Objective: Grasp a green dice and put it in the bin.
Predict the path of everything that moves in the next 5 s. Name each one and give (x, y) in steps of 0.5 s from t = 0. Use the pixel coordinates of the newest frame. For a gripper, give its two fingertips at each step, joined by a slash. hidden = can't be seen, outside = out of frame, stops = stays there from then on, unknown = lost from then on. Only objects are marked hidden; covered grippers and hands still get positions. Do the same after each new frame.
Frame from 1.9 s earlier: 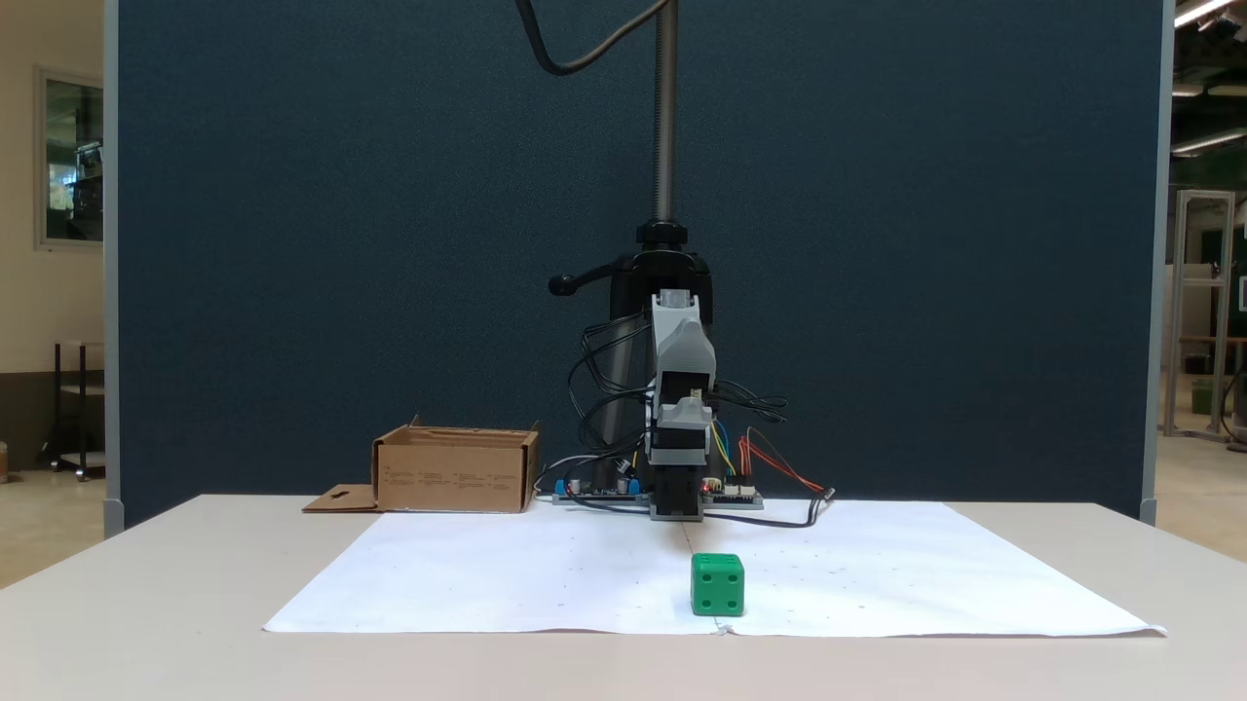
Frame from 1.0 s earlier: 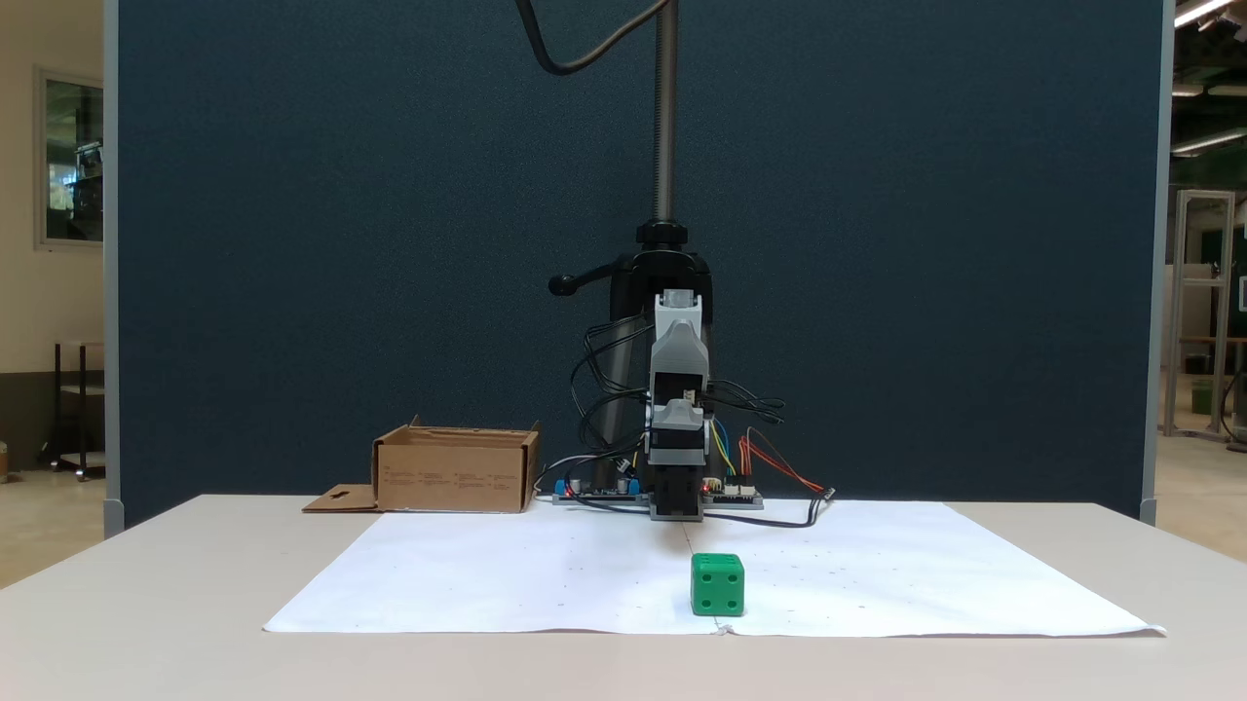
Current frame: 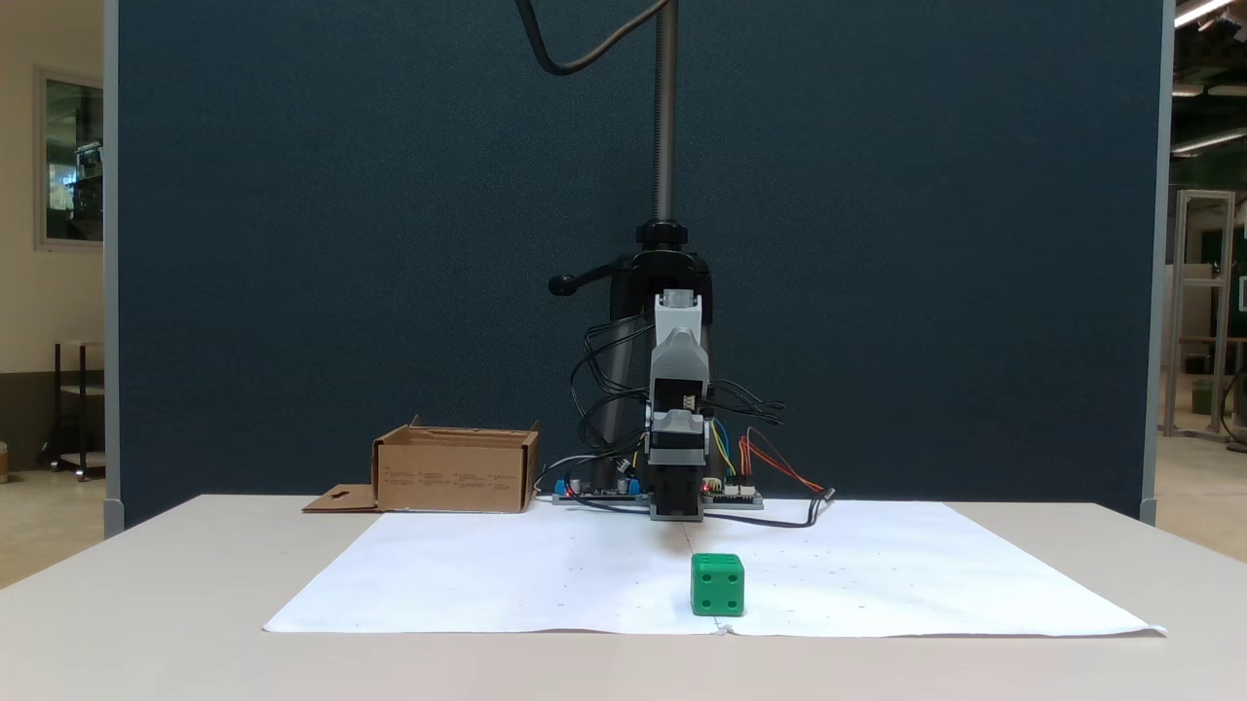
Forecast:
grey robot gripper: (680, 335)/(678, 413) (681, 320)/(678, 404) (681, 288)/(678, 375) (686, 281)/(683, 354) (698, 310)/(694, 362) (715, 356)/(711, 390) (732, 401)/(727, 419) (734, 438)/(729, 445) (721, 459)/(719, 464) (715, 487)/(713, 489) (707, 518)/(705, 516)

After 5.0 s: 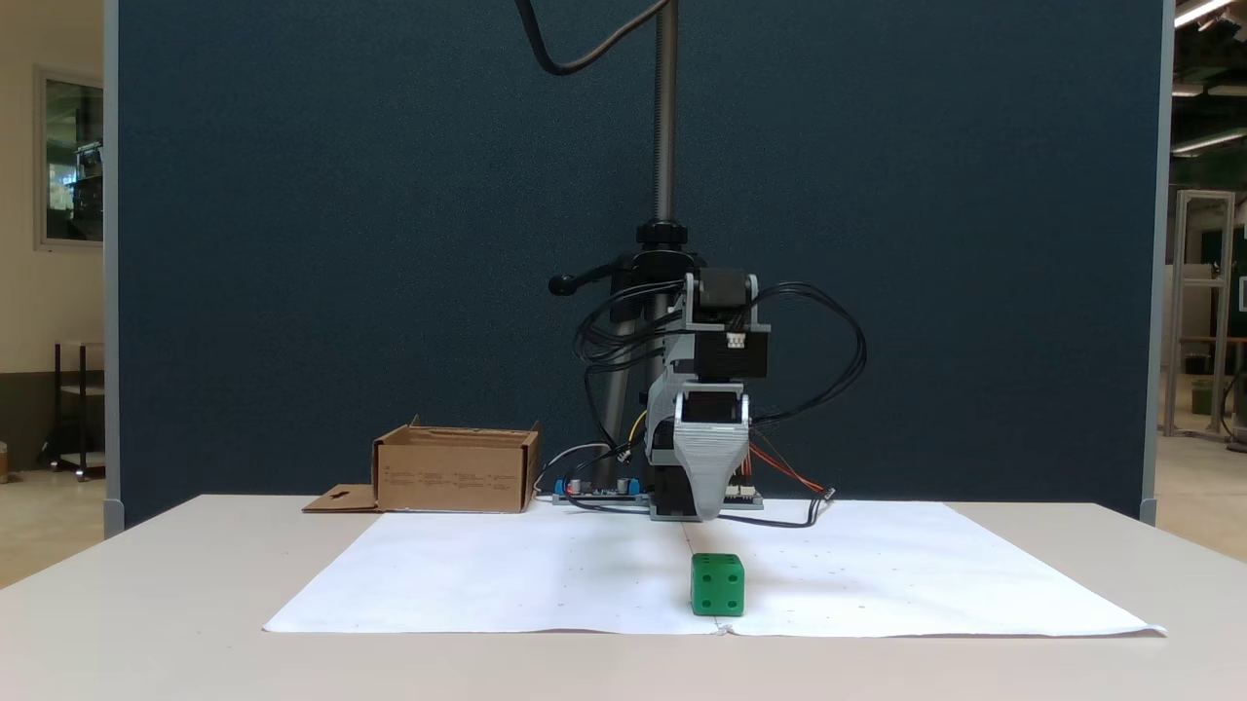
green dice: (717, 584) (717, 584) (717, 584) (717, 584) (717, 584) (717, 584) (717, 584) (717, 585) (717, 586) (717, 588) (701, 463)
grey robot gripper: (707, 518)/(705, 516) (701, 522)/(701, 520) (733, 526)/(727, 522) (740, 541)/(735, 534) (735, 555)/(729, 549) (723, 594)/(719, 580) (711, 611)/(709, 593) (709, 617)/(708, 596) (710, 618)/(709, 599) (711, 619)/(711, 602) (694, 487)/(696, 483)

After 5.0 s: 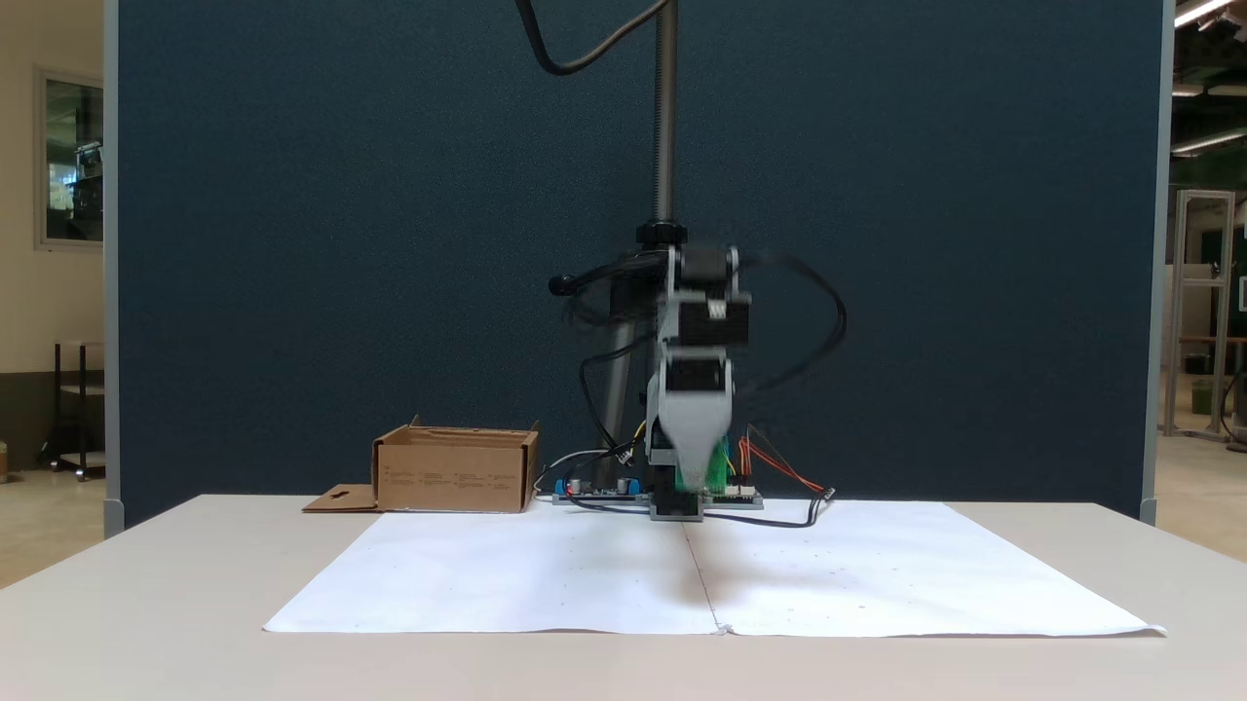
green dice: (701, 463) (645, 382) (497, 365) (458, 350) (464, 382) hidden hidden hidden hidden hidden hidden
grey robot gripper: (694, 487)/(696, 483) (631, 395)/(643, 403) (469, 373)/(511, 384) (432, 349)/(476, 367) (438, 387)/(483, 398) (427, 380)/(478, 399) (410, 358)/(469, 389) (448, 346)/(500, 389) (568, 348)/(591, 401) (665, 348)/(665, 411) (669, 335)/(669, 409)

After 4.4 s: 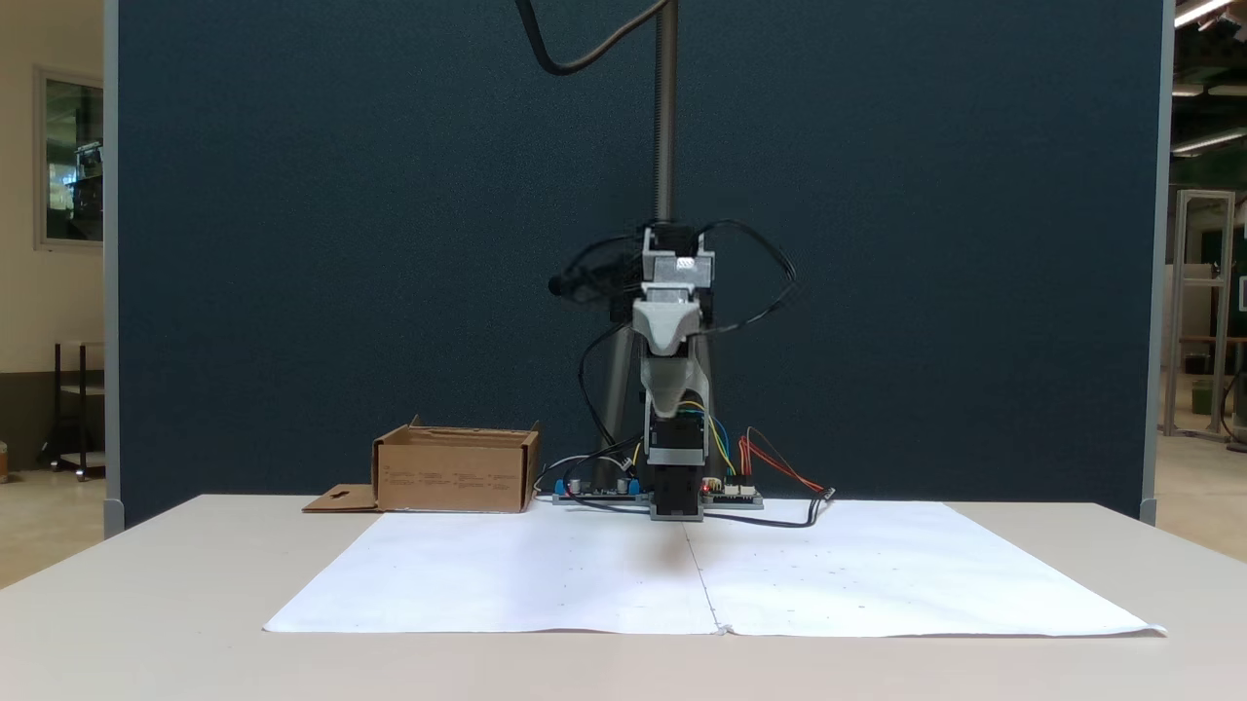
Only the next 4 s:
grey robot gripper: (664, 350)/(664, 411) (669, 337)/(668, 409) (673, 324)/(671, 408) (677, 322)/(675, 414) (680, 364)/(678, 452) (687, 324)/(685, 403) (692, 300)/(690, 374) stops

